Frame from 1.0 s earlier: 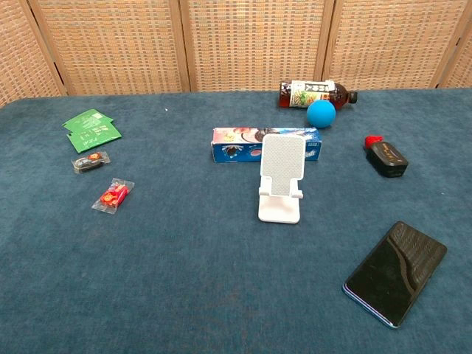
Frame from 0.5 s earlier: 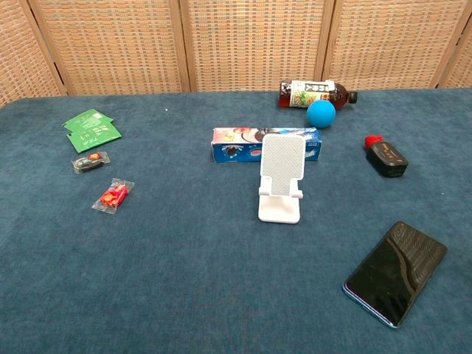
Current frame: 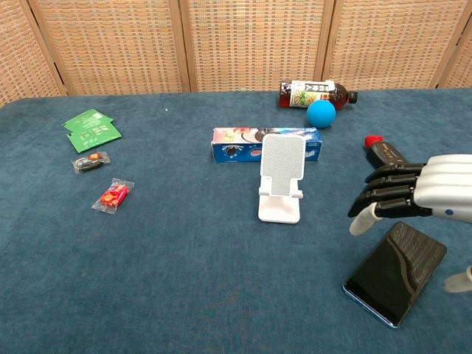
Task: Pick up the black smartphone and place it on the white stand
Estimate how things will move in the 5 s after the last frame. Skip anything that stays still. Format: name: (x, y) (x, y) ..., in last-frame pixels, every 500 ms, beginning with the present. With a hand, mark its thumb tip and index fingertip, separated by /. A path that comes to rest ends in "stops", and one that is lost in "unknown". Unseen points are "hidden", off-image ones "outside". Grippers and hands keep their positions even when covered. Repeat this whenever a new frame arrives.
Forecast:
black smartphone: (395, 273) (395, 273) (395, 273) (401, 272) (390, 181) (340, 123) (304, 117) (300, 138) (295, 140) (291, 140) (285, 140)
five-fingered robot hand: (447, 285)/(354, 230) (432, 299)/(352, 257) (429, 303)/(352, 266) (428, 302)/(358, 269) (414, 212)/(347, 184) (365, 151)/(298, 139) (325, 153)/(265, 156) (323, 174)/(263, 176) (317, 176)/(256, 178) (312, 174)/(251, 176) (310, 174)/(240, 177)

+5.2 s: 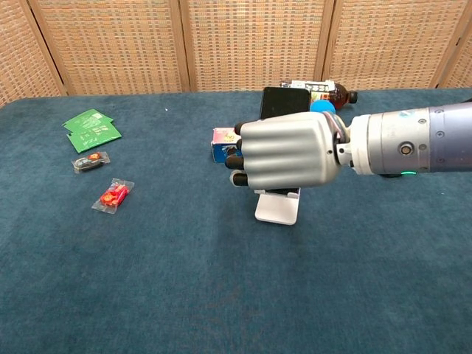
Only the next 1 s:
five-fingered robot hand: (309, 174)/(234, 178) (324, 140)/(247, 139) (404, 35)/(363, 26)

